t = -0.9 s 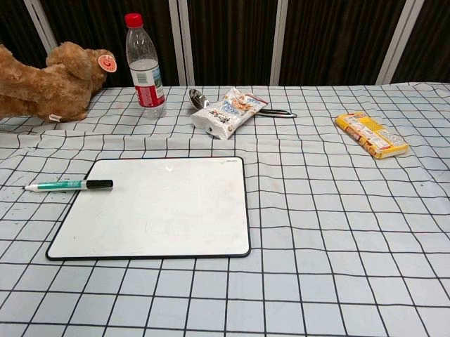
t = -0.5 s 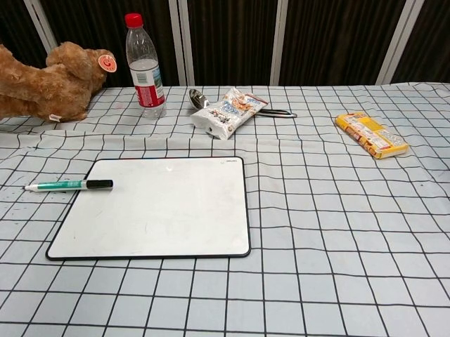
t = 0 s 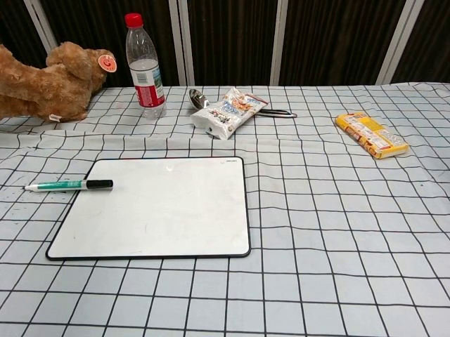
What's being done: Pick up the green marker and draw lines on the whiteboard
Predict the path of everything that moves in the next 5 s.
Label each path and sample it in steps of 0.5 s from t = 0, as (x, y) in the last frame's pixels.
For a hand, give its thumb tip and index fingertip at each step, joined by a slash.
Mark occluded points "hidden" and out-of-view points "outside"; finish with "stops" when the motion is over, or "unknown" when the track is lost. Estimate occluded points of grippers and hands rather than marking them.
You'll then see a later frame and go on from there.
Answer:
green marker with black cap: (69, 185) (69, 185) (69, 185) (69, 185) (69, 185) (93, 163) (133, 127) (164, 130) (185, 141) (199, 150) (203, 157)
robot hand with orange thumb: outside (14, 183)/(19, 161) (43, 187)/(51, 169) (66, 191)/(73, 177) (75, 192)/(79, 180) (97, 170)/(99, 157) (138, 131)/(134, 114) (169, 135)/(164, 116) (189, 145)/(186, 128) (204, 154)/(200, 138) (207, 161)/(204, 145)

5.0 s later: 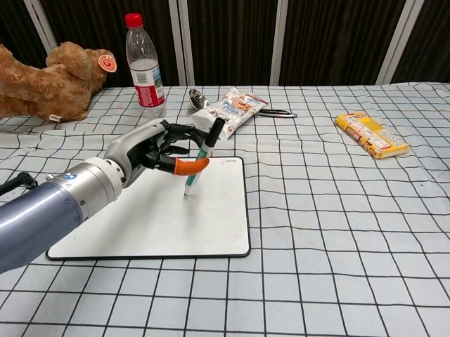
green marker with black cap: (203, 157) (178, 157) (158, 135) (153, 132) (168, 143) (173, 149) (173, 155) (160, 167) (139, 132) (103, 92) (68, 154)
robot hand with orange thumb: (207, 161)/(204, 145) (183, 160)/(180, 145) (163, 139)/(160, 123) (157, 136)/(155, 119) (173, 146)/(170, 131) (179, 152)/(176, 137) (178, 159)/(175, 144) (165, 171)/(163, 156) (143, 137)/(139, 119) (108, 98)/(105, 78) (72, 161)/(74, 147)

